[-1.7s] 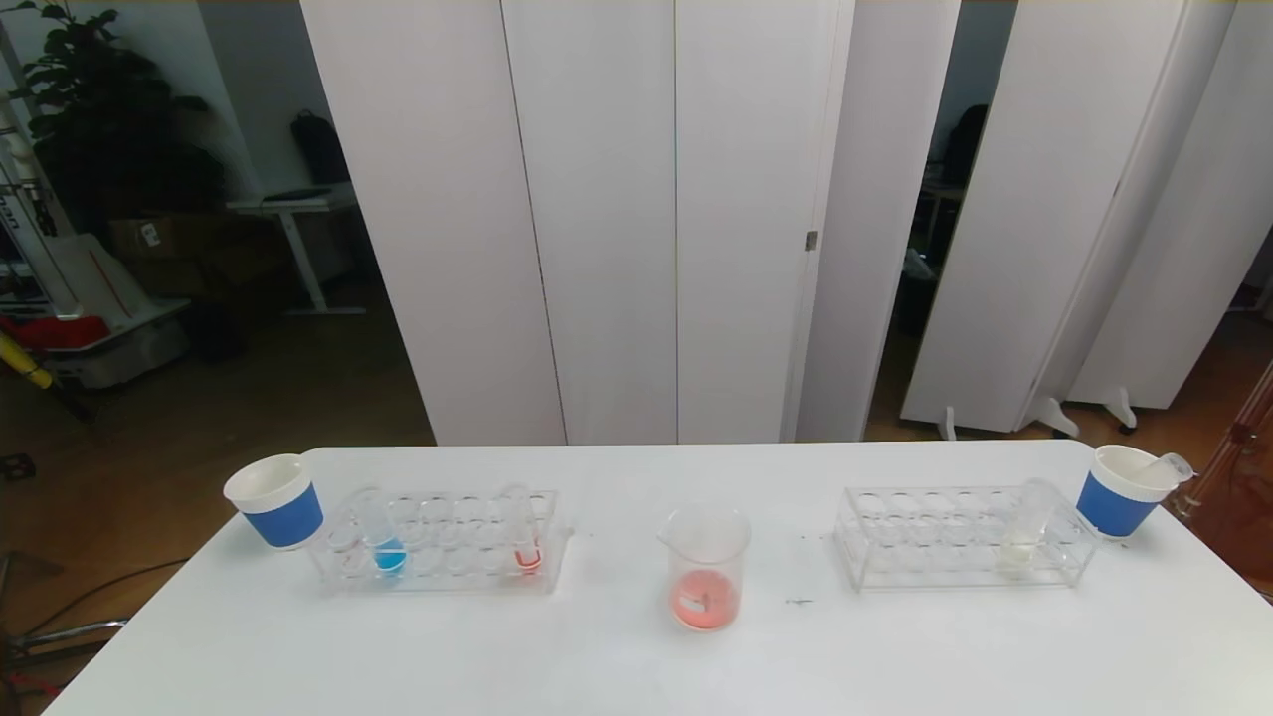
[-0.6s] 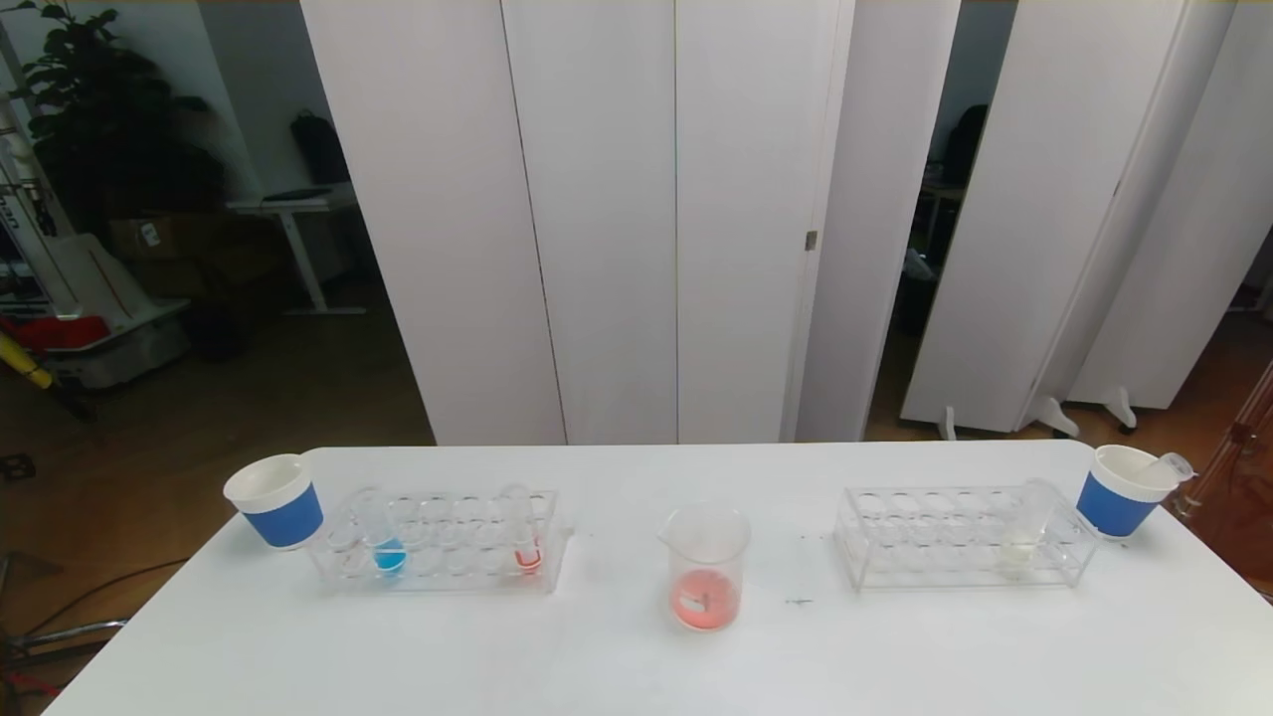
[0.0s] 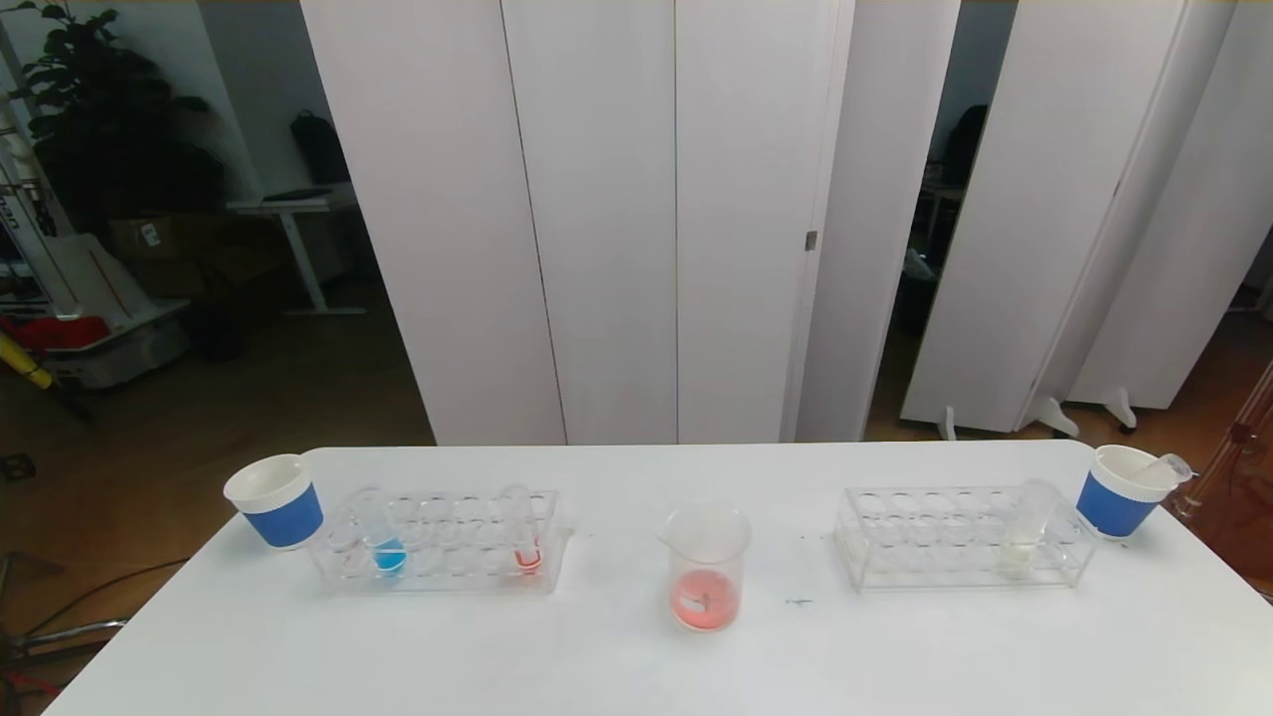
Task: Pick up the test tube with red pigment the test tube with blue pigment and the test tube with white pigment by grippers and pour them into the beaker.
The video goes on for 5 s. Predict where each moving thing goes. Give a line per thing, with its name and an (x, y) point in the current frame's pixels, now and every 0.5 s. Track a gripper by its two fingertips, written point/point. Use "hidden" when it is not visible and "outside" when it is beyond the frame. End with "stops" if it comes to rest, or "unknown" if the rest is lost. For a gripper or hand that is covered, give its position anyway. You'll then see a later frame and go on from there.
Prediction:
robot's left gripper: outside outside outside/(112, 355) (175, 440)/(308, 438) (273, 495)/(385, 498) (303, 486)/(407, 481) (312, 474)/(410, 466) (320, 482)/(414, 473) (328, 493)/(419, 484) stops

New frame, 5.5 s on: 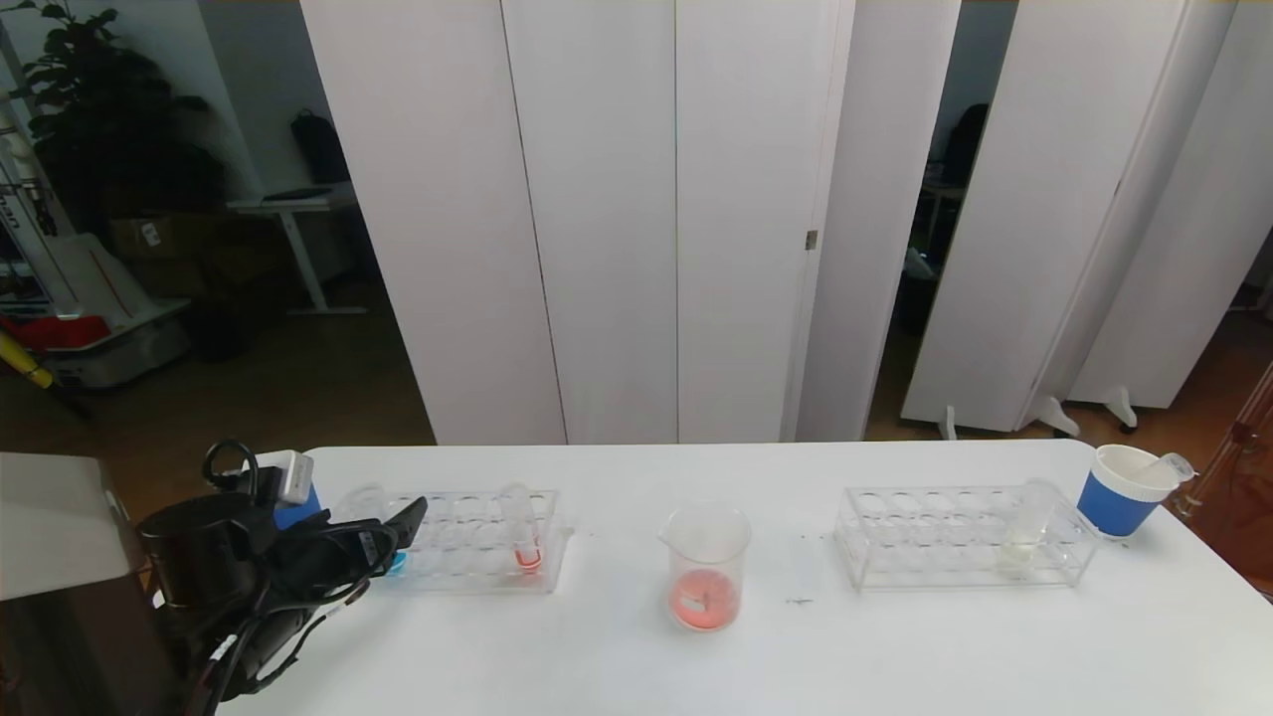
test tube for blue pigment: (378, 533) (378, 533) (377, 532) (376, 531) (370, 519) (358, 496) (344, 461) (338, 395) (386, 353) (453, 351) (551, 367)
robot's left gripper: (333, 508)/(420, 497) (331, 503)/(418, 492) (360, 500)/(393, 496) (362, 498)/(389, 495) (363, 491)/(390, 488) (354, 465)/(382, 463) (342, 446)/(372, 445) (337, 362)/(369, 363) (388, 315)/(418, 320) (456, 307)/(483, 318) (570, 334)/(595, 352)

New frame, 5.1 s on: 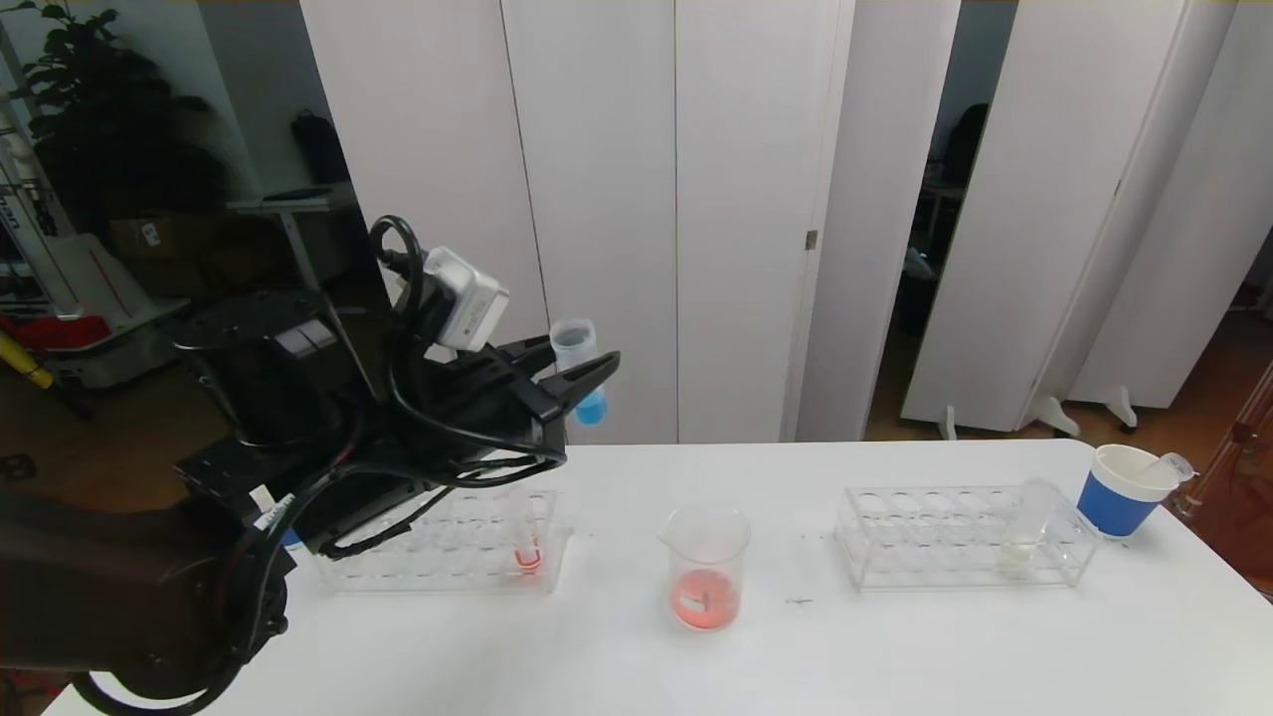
test tube for blue pigment: (579, 372) (638, 393) (673, 418) (684, 412) (679, 411) (665, 405) stops
robot's left gripper: (588, 332)/(613, 352) (647, 357)/(669, 385) (691, 393)/(707, 427) (699, 387)/(712, 420) (692, 378)/(705, 409) (677, 373)/(688, 403) (678, 377)/(686, 406) (684, 388)/(691, 416) stops

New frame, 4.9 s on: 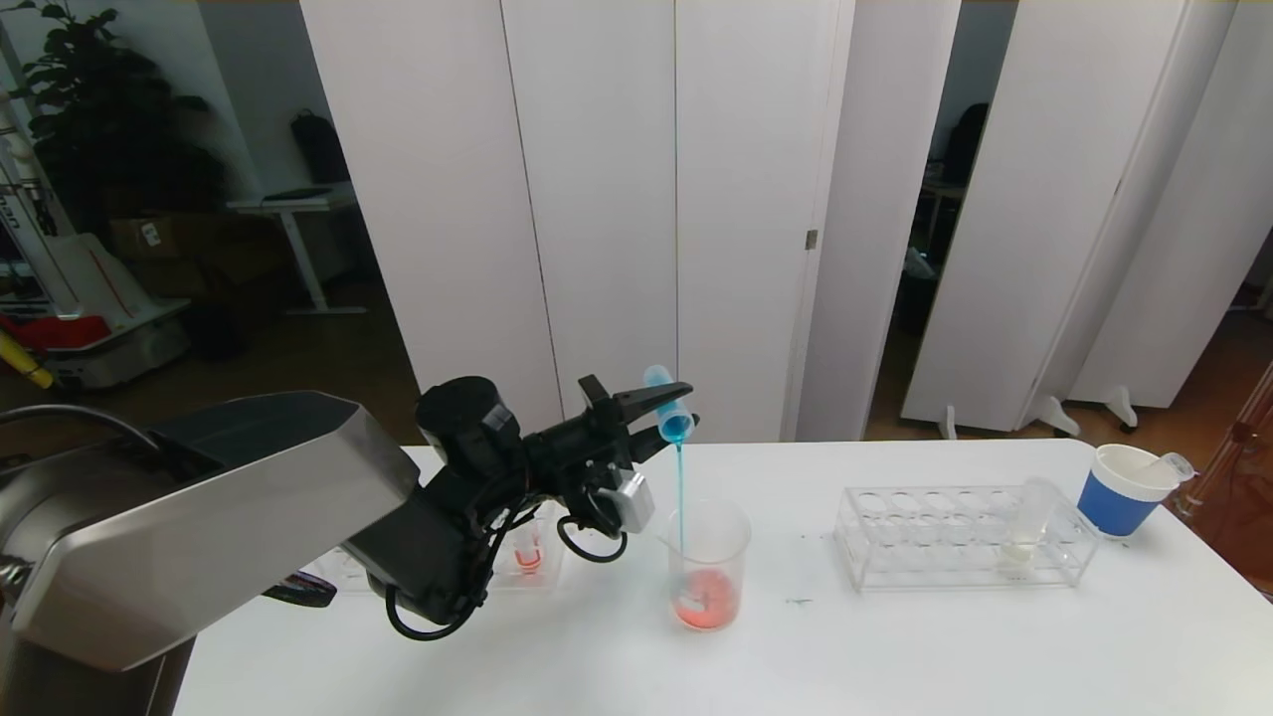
test tube for blue pigment: (668, 404) (668, 406) (674, 401) (680, 395) (686, 390) (686, 382) (685, 377) (683, 379) (658, 380) (622, 380) (575, 368)
robot's left gripper: (685, 385)/(690, 411) (687, 387)/(692, 413) (695, 382)/(700, 409) (705, 376)/(710, 402) (706, 370)/(711, 396) (706, 362)/(711, 388) (704, 357)/(710, 383) (702, 357)/(707, 383) (673, 361)/(680, 388) (633, 350)/(642, 378) (573, 335)/(584, 361)

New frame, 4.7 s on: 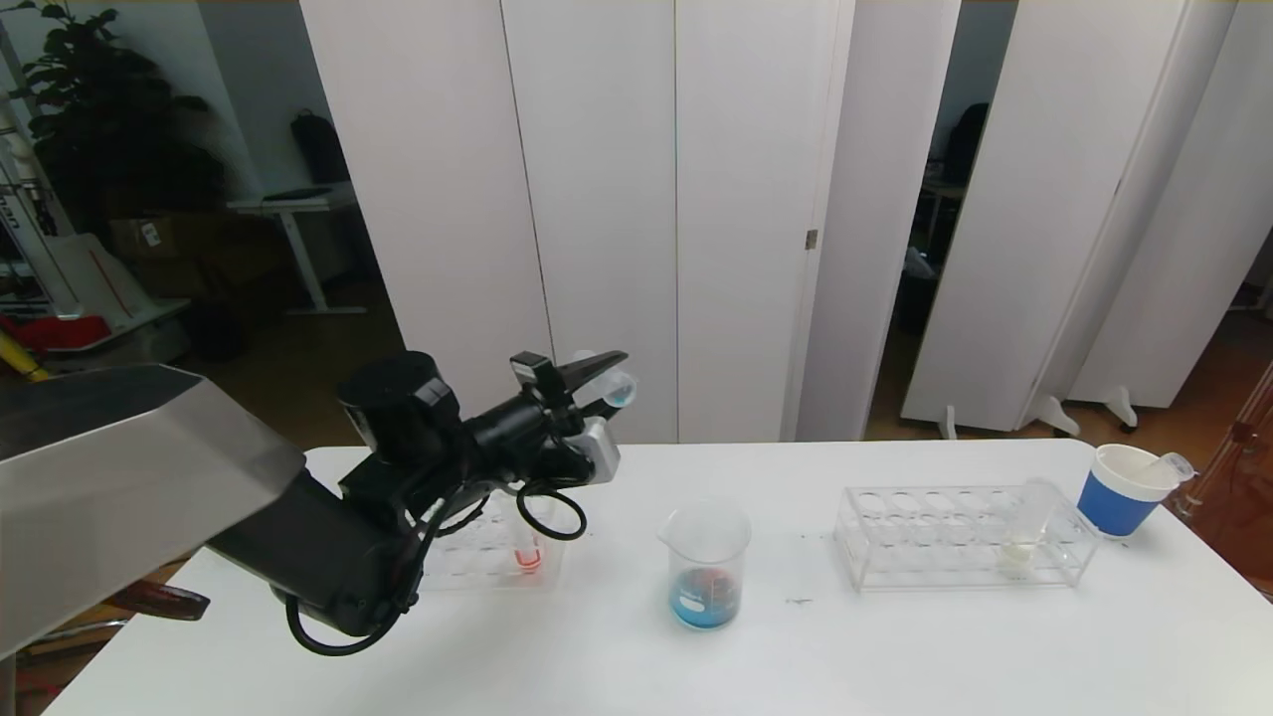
test tube for blue pigment: (605, 380) (548, 358) (511, 347) (479, 339) (408, 328) (335, 317) (276, 325) (230, 349) (224, 389) (245, 429) (261, 457)
robot's left gripper: (617, 350)/(626, 378) (543, 323)/(555, 349) (512, 299)/(536, 321) (468, 301)/(502, 312) (429, 317)/(465, 318) (336, 298)/(374, 295) (228, 271)/(270, 266) (183, 300)/(225, 295) (195, 352)/(233, 347) (220, 394)/(256, 388) (244, 425)/(277, 419)

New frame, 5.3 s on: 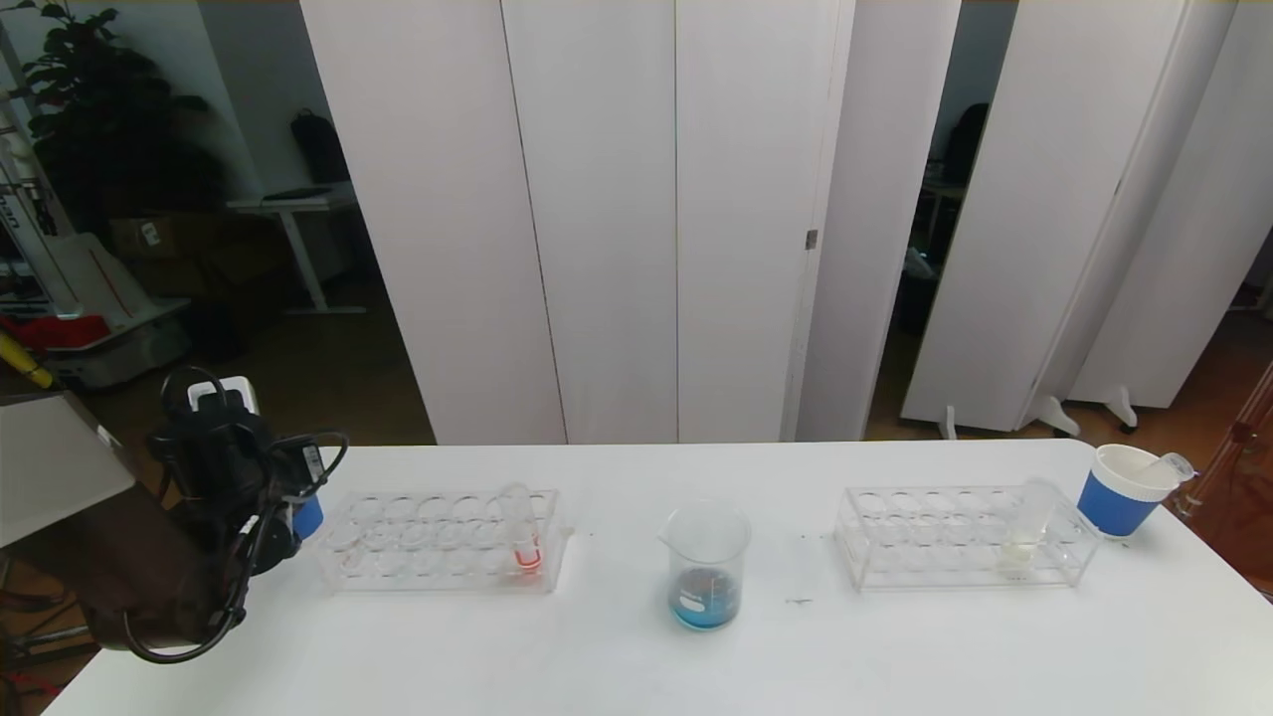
test tube for blue pigment: (268, 473) (272, 484) (265, 495) stops
robot's left gripper: (249, 439)/(281, 432) (247, 447)/(292, 436) (215, 452)/(317, 428) (202, 438)/(309, 416) (171, 424)/(291, 404) (122, 429)/(266, 410) outside/(175, 518) outside outside outside outside

